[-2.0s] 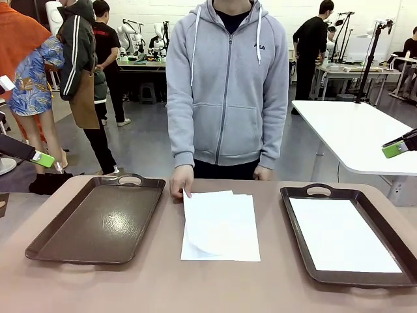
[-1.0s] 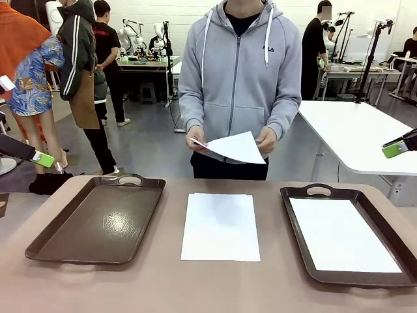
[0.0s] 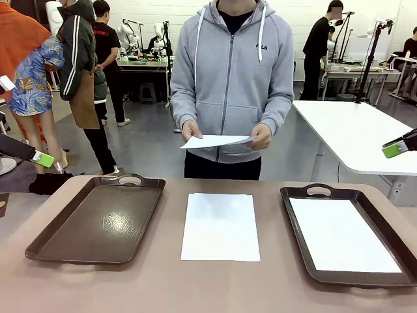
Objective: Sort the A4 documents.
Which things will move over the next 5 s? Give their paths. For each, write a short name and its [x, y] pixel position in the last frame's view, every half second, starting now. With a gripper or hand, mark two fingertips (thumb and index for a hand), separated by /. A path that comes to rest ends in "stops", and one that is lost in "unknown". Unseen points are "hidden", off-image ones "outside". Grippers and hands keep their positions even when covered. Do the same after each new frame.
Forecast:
white A4 sheet: [218, 141] [220, 141] [222, 141] [219, 143] [210, 145] [212, 145] [215, 153] stops
hand on the left: [201, 138]/[195, 143] [200, 139]/[194, 144] [199, 140]/[192, 144] [196, 141]/[190, 145] [192, 142]/[186, 144] [194, 141]/[188, 144] [194, 146]/[187, 148] stops
hand on the right: [251, 137]/[244, 144] [247, 139]/[246, 145] [260, 146]/[266, 152] [298, 161]/[317, 170] [337, 177]/[362, 190] [338, 179]/[363, 192] [332, 175]/[356, 186] [329, 172]/[352, 183] [328, 171]/[351, 181] stops
robot's right gripper: [387, 150]/[384, 153] [387, 150]/[384, 153] [387, 150]/[384, 153] [387, 150]/[384, 153] [387, 150]/[384, 153] [387, 150]/[384, 153] [387, 150]/[384, 153] [387, 150]/[384, 153] [382, 151]/[380, 153] [342, 158]/[337, 145] [302, 161]/[298, 138]

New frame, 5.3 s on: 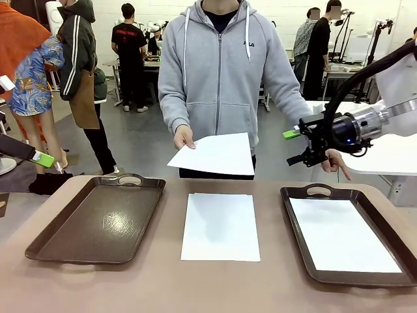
white A4 sheet: [216, 155] [215, 156] [216, 157] [216, 157] [216, 157] [216, 157] [215, 157] [214, 156] [212, 162] stops
hand on the left: [194, 148]/[186, 151] [193, 149]/[184, 151] [194, 149]/[185, 152] [194, 149]/[185, 152] [194, 149]/[185, 152] [194, 149]/[186, 152] [194, 149]/[185, 152] [193, 149]/[184, 153] [188, 151]/[182, 156] [187, 150]/[183, 156] [185, 149]/[184, 156]
robot's right gripper: [288, 163]/[283, 138] [263, 166]/[259, 139] [246, 169]/[242, 142] [238, 163]/[234, 137] [238, 165]/[234, 140] [233, 160]/[232, 145] [233, 154]/[233, 152] stops

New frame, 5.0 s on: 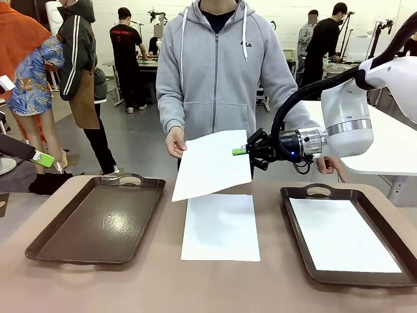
white A4 sheet: [214, 164] [233, 167] [268, 172] [306, 202] [327, 219] [337, 226] [338, 231] [340, 230] [341, 231] [343, 232] [343, 233]
hand on the left: [185, 149]/[184, 156] [188, 162]/[189, 166] [175, 176]/[170, 179] stops
robot's right gripper: [233, 154]/[233, 154] [233, 154]/[233, 154] [278, 158]/[278, 157] [318, 184]/[318, 183] [337, 208]/[337, 208] [353, 213]/[352, 212] [352, 221]/[352, 221] [357, 221]/[356, 221] [359, 224]/[358, 223] [367, 226]/[357, 218] [379, 222]/[361, 210]

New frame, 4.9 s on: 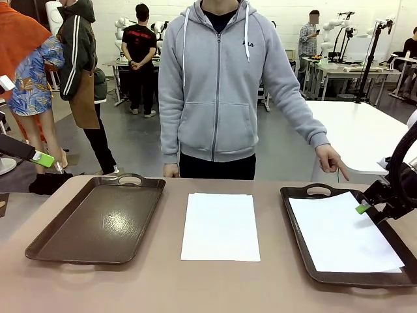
hand on the right: [326, 170]/[349, 181] [317, 168]/[336, 177] [260, 175]/[266, 177] [256, 178]/[261, 180] [256, 178]/[260, 181] [255, 178]/[260, 181] [254, 177]/[259, 181] [254, 177]/[259, 180] [253, 177]/[259, 180] [253, 177]/[259, 180] [250, 176]/[255, 179]
robot's right gripper: [376, 223]/[360, 211] [383, 223]/[363, 209] [384, 222]/[363, 208] [384, 222]/[363, 208] [384, 222]/[363, 208] [389, 199]/[368, 191] [362, 136]/[348, 137] [365, 139]/[360, 148] [372, 150]/[368, 160] stops

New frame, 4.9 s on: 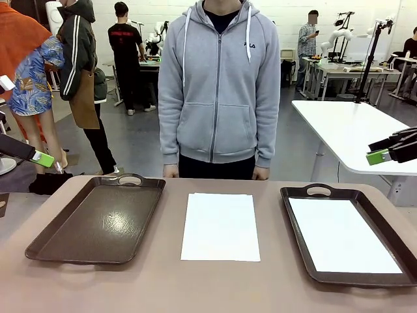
white A4 sheet: [220, 227] [220, 227] [220, 227] [224, 195] [229, 162] [229, 151] [229, 145] [222, 145] [223, 144] stops
hand on the left: [177, 176]/[173, 179] [197, 162]/[194, 166] [199, 198]/[183, 202] [200, 174]/[187, 177] [200, 149]/[191, 153] [201, 139]/[194, 144] [202, 133]/[195, 139] [195, 132]/[188, 138] [171, 144]/[162, 151] [147, 156]/[135, 163] [133, 164]/[116, 176]
hand on the right: [253, 177]/[258, 180] [240, 170]/[244, 173] [226, 158]/[230, 164] [241, 144]/[244, 156] [255, 131]/[258, 148] [256, 131]/[261, 144] [254, 135]/[262, 140] [248, 136]/[257, 140] [249, 135]/[259, 140] [251, 135]/[261, 140] [254, 136]/[264, 140]

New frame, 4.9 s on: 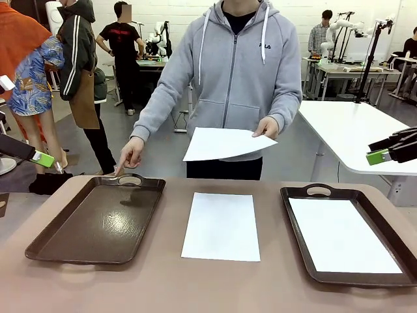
white A4 sheet: [225, 143] [230, 143] [230, 143] [228, 144] [223, 144] [223, 143] [222, 142] [220, 138] [220, 134] stops
hand on the left: [132, 164]/[116, 175] [135, 167]/[117, 179] [133, 169]/[115, 180] [130, 171]/[111, 183] [127, 172]/[109, 186] [128, 172]/[108, 186] [129, 170]/[110, 184] stops
hand on the right: [253, 136]/[263, 140] [257, 136]/[267, 140] [256, 135]/[265, 140] [252, 135]/[263, 140] [249, 136]/[259, 140] [248, 135]/[259, 139] [248, 134]/[258, 138] [247, 132]/[258, 136] [247, 129]/[257, 134] stops
robot's left gripper: [49, 162]/[35, 157] [49, 162]/[35, 157] [49, 162]/[35, 157] [49, 162]/[35, 157] [52, 162]/[39, 159] [95, 153]/[81, 161] [141, 137]/[131, 157] [164, 130]/[158, 155] [185, 124]/[180, 151] [194, 122]/[191, 151] [200, 119]/[199, 148]

